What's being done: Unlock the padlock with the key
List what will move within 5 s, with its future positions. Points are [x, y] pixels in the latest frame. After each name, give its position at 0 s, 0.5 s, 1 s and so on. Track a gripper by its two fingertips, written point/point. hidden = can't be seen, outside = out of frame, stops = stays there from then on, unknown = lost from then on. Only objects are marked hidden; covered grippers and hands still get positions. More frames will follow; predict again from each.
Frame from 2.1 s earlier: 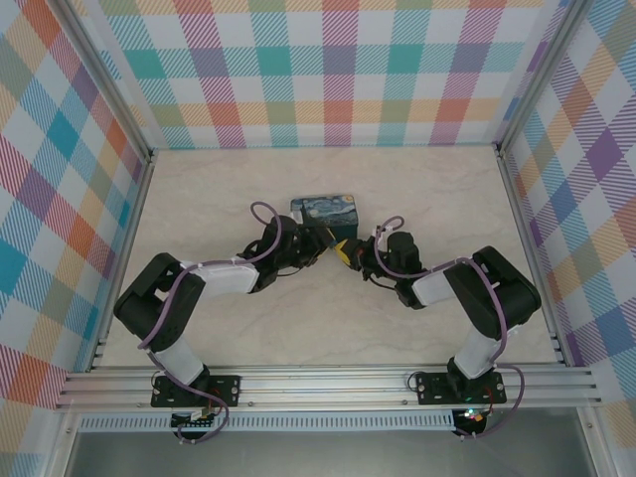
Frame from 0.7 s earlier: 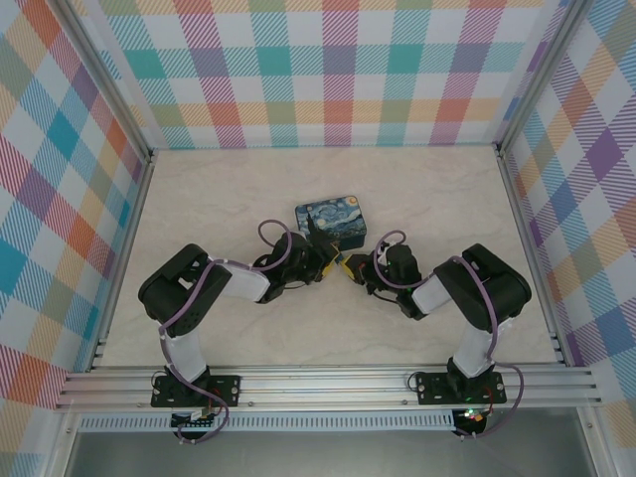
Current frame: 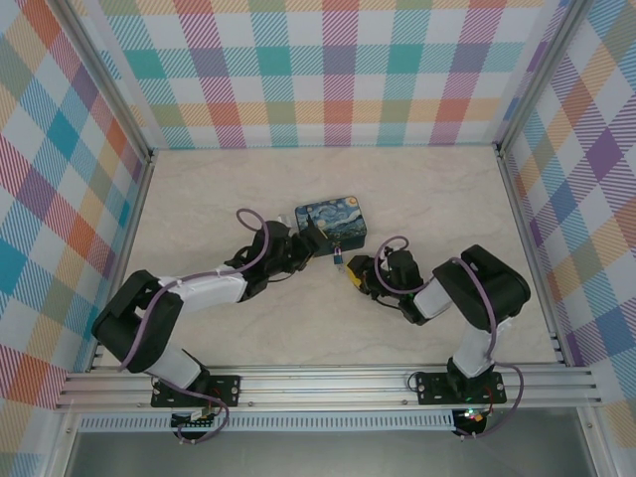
Starry Night tin box: [331, 226] [331, 226] [331, 227] [326, 227] [319, 227] stops
small silver key: [340, 268] [339, 268] [339, 268] [337, 267] [335, 265] [334, 264] [334, 264] [334, 264] [333, 264] [327, 262] [328, 257]
robot's left gripper: [314, 248]/[324, 237] [272, 236]/[287, 219] [289, 243]/[306, 225] [297, 238]/[313, 221] [285, 244]/[302, 226] [256, 244]/[278, 228] [237, 256]/[261, 241] [231, 258]/[256, 243] stops
robot's right gripper: [346, 263]/[349, 271] [357, 237]/[376, 250] [351, 211]/[374, 221] [334, 199]/[349, 207] [327, 193]/[346, 201] [361, 209]/[380, 216] [342, 255]/[353, 261] [334, 257]/[341, 262] [331, 255]/[336, 258] [331, 254]/[333, 255] [335, 249]/[336, 250]

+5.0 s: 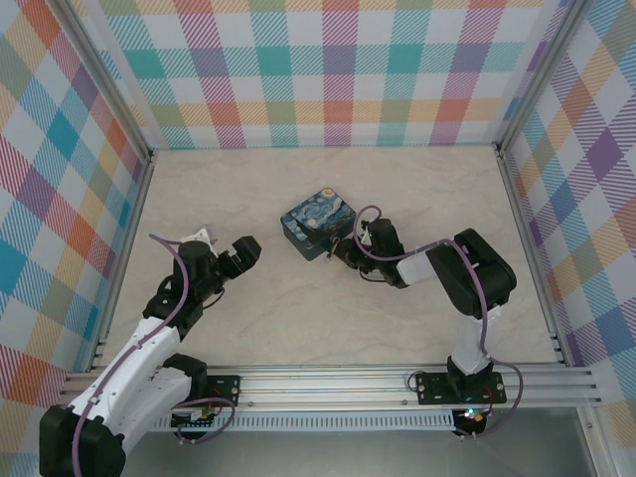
small blue padlock: [334, 247] [339, 241] [344, 237] [348, 238] [350, 254] [348, 285] [349, 297] stops
small silver key: [328, 257] [333, 250] [339, 246] [345, 248] [349, 263] [347, 293] [347, 306] stops
robot's left gripper: [229, 258]/[254, 242] [230, 258]/[254, 243] [231, 260]/[257, 246] [236, 259]/[263, 250] [234, 256]/[260, 247] [235, 256]/[262, 246] [232, 251]/[259, 240] [205, 241]/[237, 230] [190, 248]/[226, 239] [199, 248]/[233, 244] [207, 239]/[240, 239]
robot's right gripper: [334, 249]/[336, 250] [339, 243]/[341, 245] [345, 239]/[346, 240] [352, 236]/[354, 238] [352, 257]/[354, 258] [350, 297]/[354, 299] [353, 290]/[363, 294] [377, 261]/[404, 264] [420, 250]/[455, 252] [414, 235]/[447, 232] [418, 231]/[450, 230]

